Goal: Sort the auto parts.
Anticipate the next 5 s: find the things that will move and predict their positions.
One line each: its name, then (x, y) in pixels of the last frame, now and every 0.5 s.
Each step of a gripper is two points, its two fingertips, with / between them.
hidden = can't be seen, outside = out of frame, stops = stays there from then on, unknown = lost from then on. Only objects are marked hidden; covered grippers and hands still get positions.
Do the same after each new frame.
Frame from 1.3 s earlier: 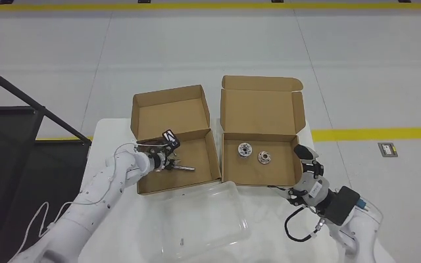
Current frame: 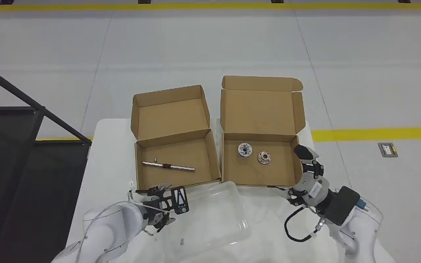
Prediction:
small metal pin: (182, 242) hidden hidden hidden hidden hidden hidden hidden hidden hidden (163, 183)
robot's left gripper: (166, 180)/(174, 223) (180, 200)/(182, 245) (184, 207)/(185, 251) (184, 217)/(184, 253) (185, 219)/(181, 255) (186, 220)/(182, 253) (185, 223)/(183, 246) (184, 229)/(183, 241) (190, 223)/(190, 224) (178, 201)/(179, 202) (167, 193)/(167, 194)

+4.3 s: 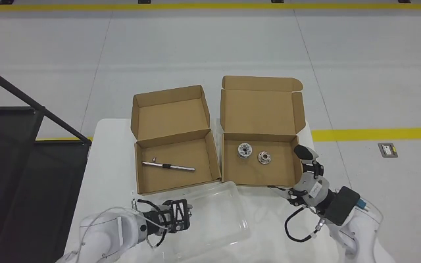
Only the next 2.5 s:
small metal pin: hidden hidden (163, 183) hidden hidden (198, 162)
robot's left gripper: (191, 209)/(192, 211) (167, 207)/(168, 209) (163, 164)/(163, 165) (175, 159)/(176, 160) (167, 146)/(188, 170) (154, 163)/(184, 192)

